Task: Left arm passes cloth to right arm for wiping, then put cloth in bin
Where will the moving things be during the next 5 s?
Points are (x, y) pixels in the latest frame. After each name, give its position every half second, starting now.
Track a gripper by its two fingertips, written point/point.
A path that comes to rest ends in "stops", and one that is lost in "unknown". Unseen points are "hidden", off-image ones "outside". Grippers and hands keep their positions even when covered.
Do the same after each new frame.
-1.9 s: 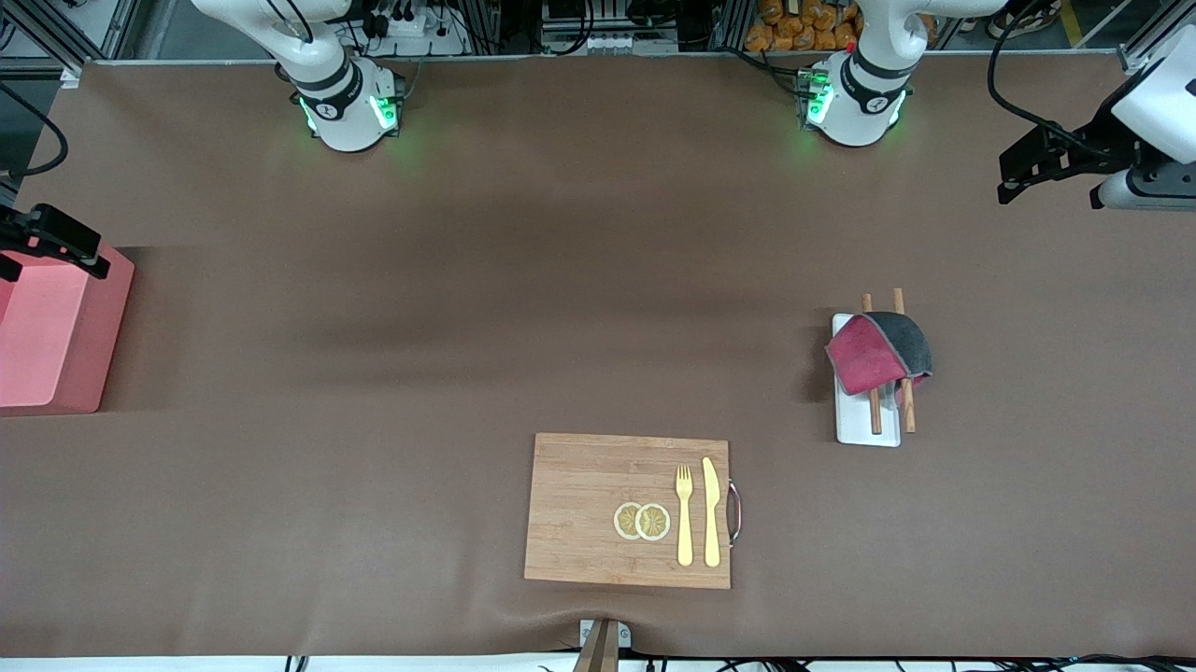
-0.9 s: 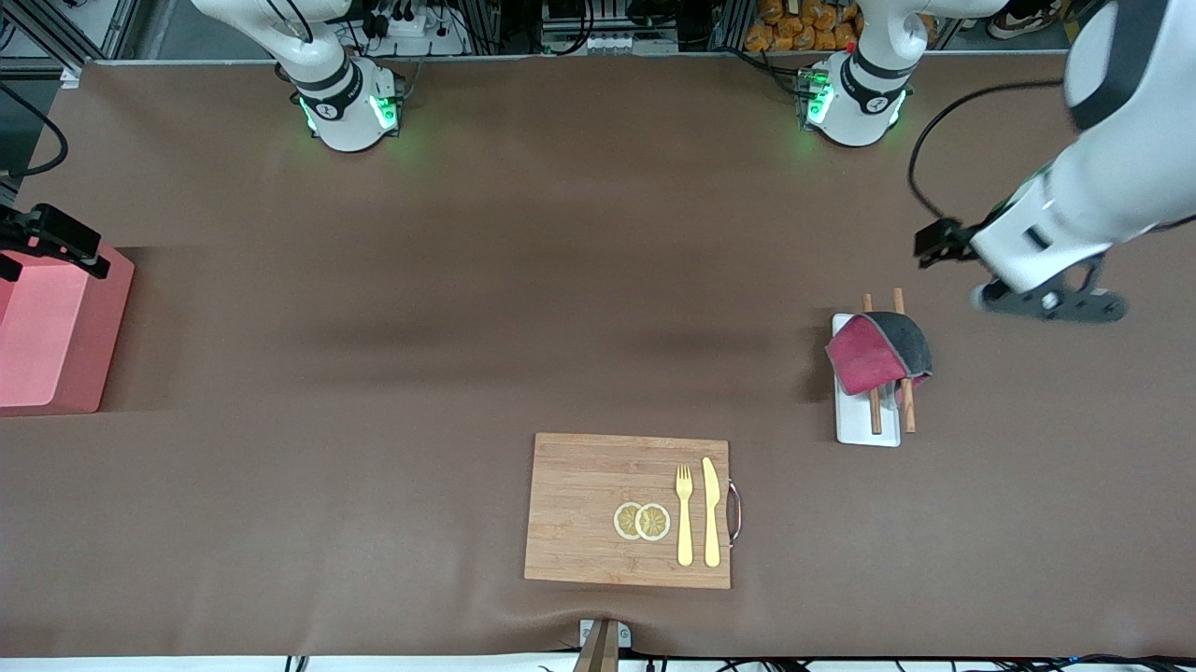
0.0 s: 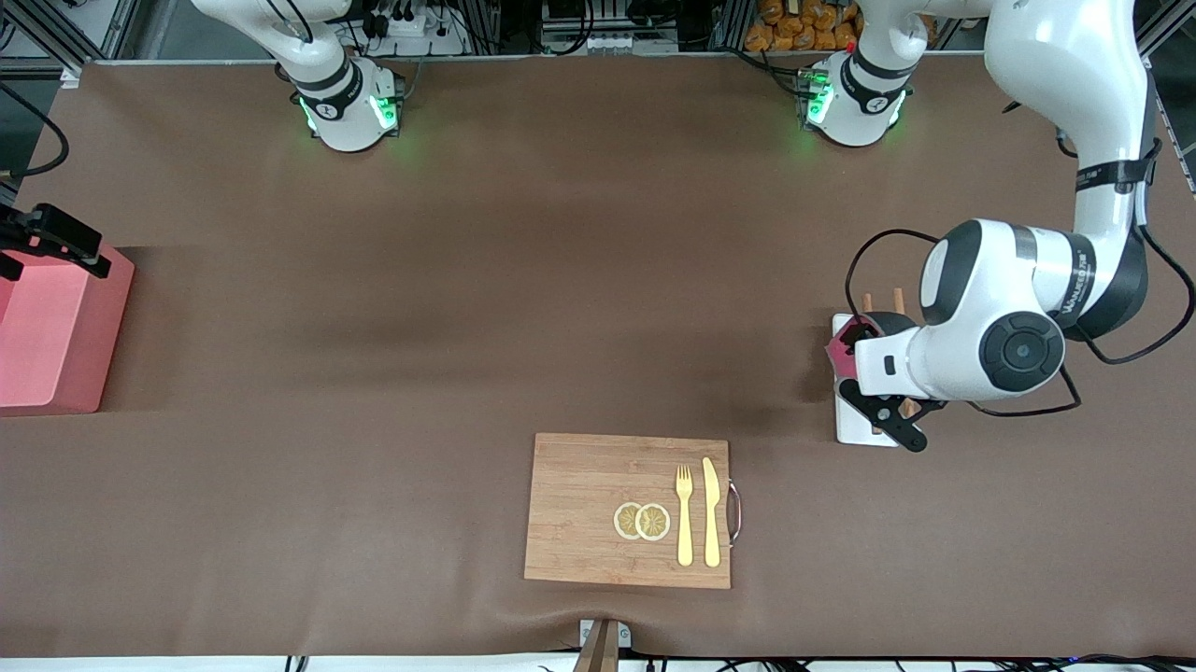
pink and grey cloth: (880, 351) (880, 351) (880, 351) (872, 339) (869, 334) (889, 354) (812, 334) (678, 328) (538, 300) (459, 257) (452, 251)
robot's left gripper: (852, 351)/(899, 388) (854, 356)/(893, 397) (854, 343)/(890, 383) (869, 340)/(883, 355) (880, 347)/(881, 348) (891, 346)/(892, 347) (823, 318)/(824, 319) (685, 311)/(687, 312) (527, 270)/(529, 271) (438, 232)/(440, 233) (430, 229)/(432, 229)
robot's right gripper: (22, 273)/(104, 271) (24, 273)/(105, 270) (25, 272)/(106, 270) (26, 270)/(107, 268) (26, 267)/(106, 265) (33, 260)/(112, 259) (102, 222)/(161, 246) (238, 199)/(271, 248) (326, 249)/(343, 312) (400, 259)/(416, 320) (422, 211)/(447, 269)

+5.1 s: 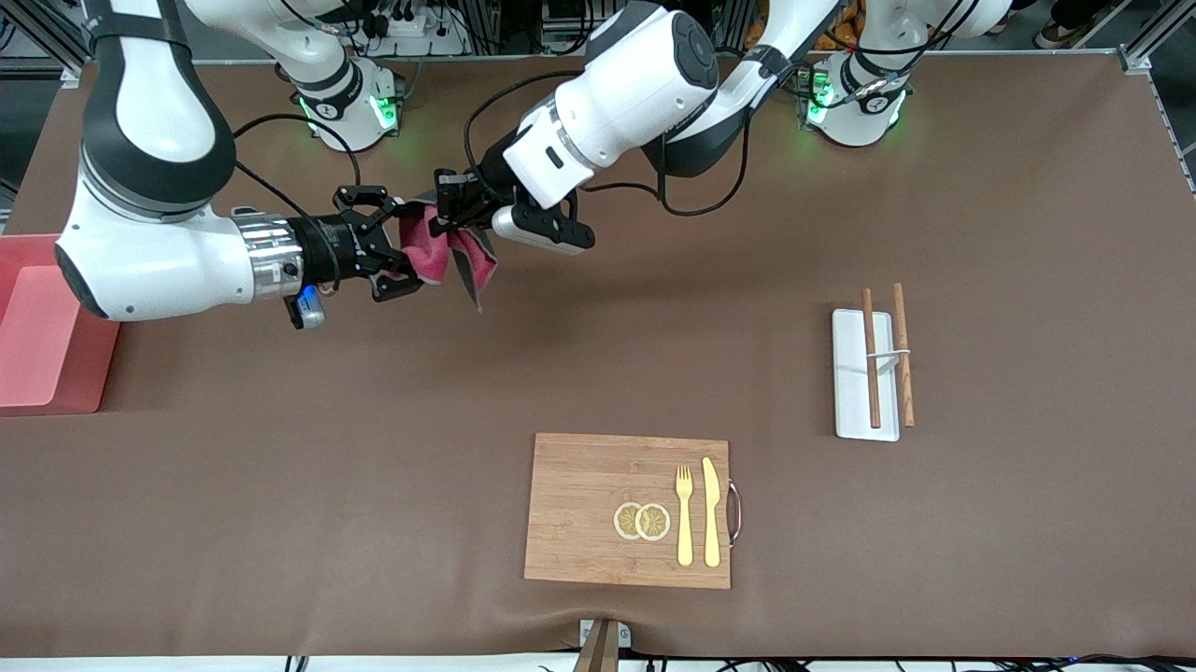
pink and grey cloth: (450, 250) (449, 257) (444, 291) (459, 357) (333, 364) (203, 355) (284, 353) (365, 351) (397, 348) (278, 346) (149, 335)
robot's left gripper: (430, 229)/(432, 230) (430, 233)/(437, 235) (454, 262)/(504, 271) (677, 321)/(737, 317) (854, 296)/(919, 287) (928, 243)/(1001, 238) (985, 218)/(1065, 224) (1015, 197)/(1097, 200) (1002, 192)/(1083, 193) stops
robot's right gripper: (425, 208)/(447, 258) (442, 230)/(444, 233) (433, 274)/(435, 277) (441, 348)/(442, 350) (289, 371)/(291, 372) (155, 370)/(158, 370) (153, 367)/(155, 367) (306, 376)/(308, 377) (416, 368)/(418, 370) (321, 374)/(324, 375) (122, 340)/(124, 339)

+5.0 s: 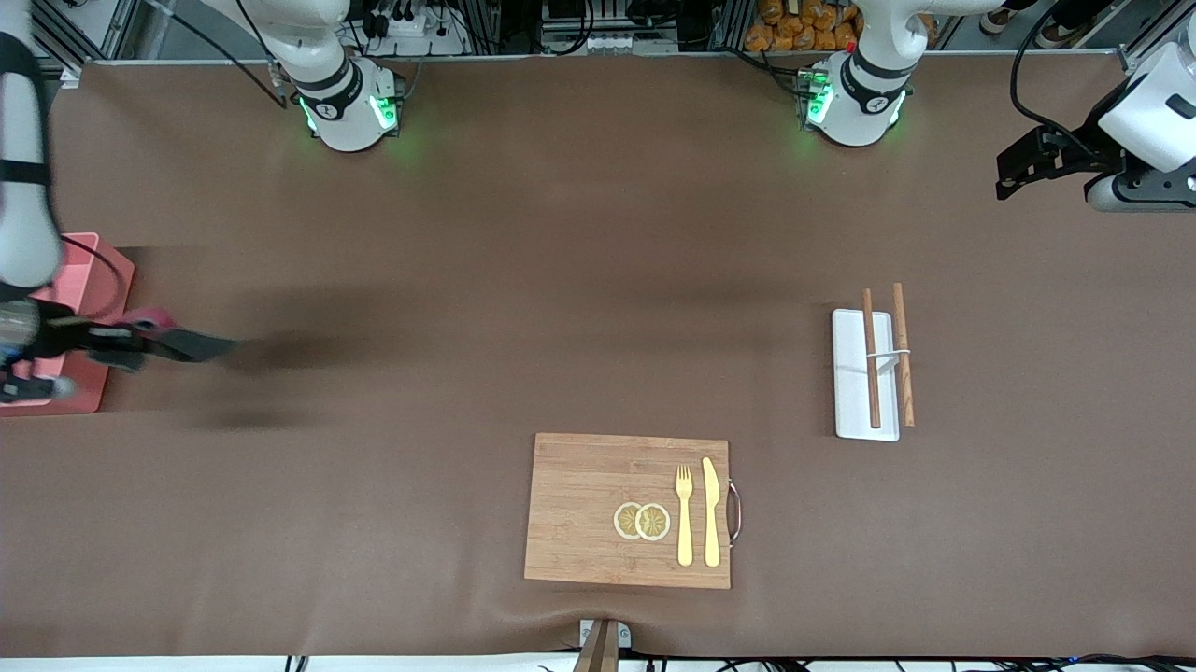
pink and grey cloth: (159, 338) (20, 298) (26, 313) (41, 324) stops
robot's left gripper: (1001, 194)/(1082, 195) (1001, 195)/(1082, 196) (1001, 197)/(1081, 198) (1001, 198)/(1081, 199) (999, 201)/(1079, 202) (998, 203)/(1079, 205) (998, 204)/(1079, 205) (997, 207)/(1077, 209) (997, 212)/(1078, 213) (996, 219)/(1077, 221) (993, 226)/(1073, 228)
robot's right gripper: (136, 343)/(138, 343) outside (15, 316)/(18, 314) outside/(13, 309) outside outside/(25, 314) outside/(72, 311) outside/(53, 269) (1, 244)/(75, 250) (8, 256)/(84, 262) (32, 249)/(108, 254)

